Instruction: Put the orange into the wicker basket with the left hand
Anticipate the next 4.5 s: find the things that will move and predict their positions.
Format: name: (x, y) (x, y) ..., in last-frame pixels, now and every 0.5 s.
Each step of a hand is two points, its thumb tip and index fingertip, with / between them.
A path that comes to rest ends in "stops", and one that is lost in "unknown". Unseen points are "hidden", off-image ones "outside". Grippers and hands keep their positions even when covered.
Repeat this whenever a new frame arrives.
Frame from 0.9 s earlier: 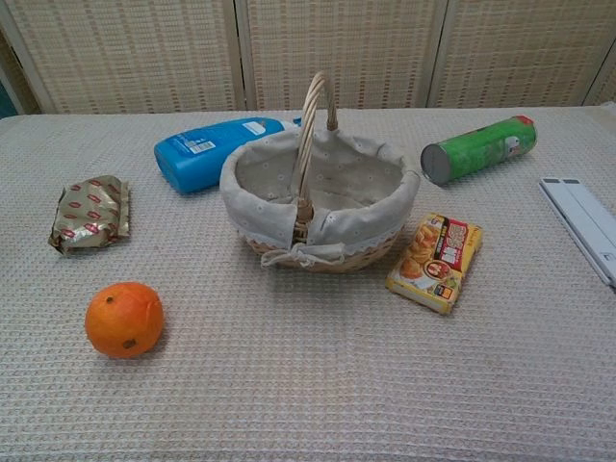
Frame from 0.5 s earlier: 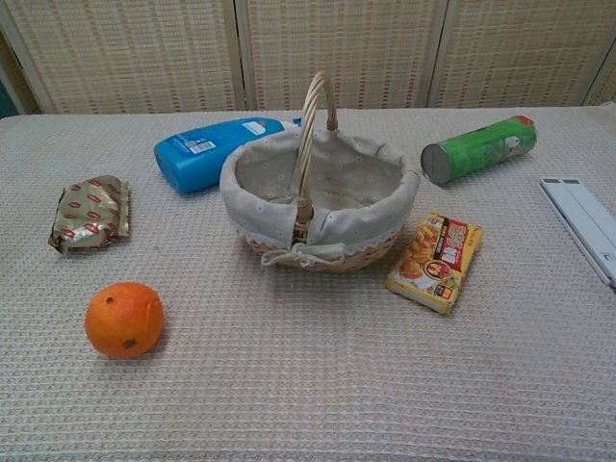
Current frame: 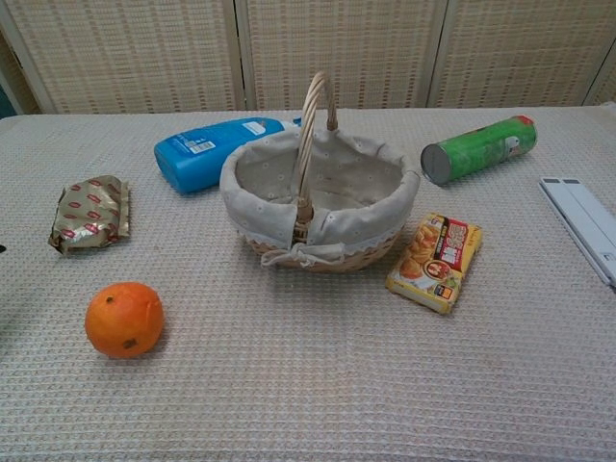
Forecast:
orange: (125, 320) (125, 320) (125, 320) (152, 325) (148, 299) (121, 171) (218, 146) (272, 165) (318, 203) (354, 207)
left robot hand: (0, 337)/(6, 248) (39, 355)/(99, 268) (76, 368)/(137, 277) (140, 379)/(192, 284) (152, 334)/(180, 267) (132, 204)/(149, 137) (227, 179)/(245, 114) (266, 184)/(288, 119) (226, 177)/(253, 93) (123, 184)/(159, 110)

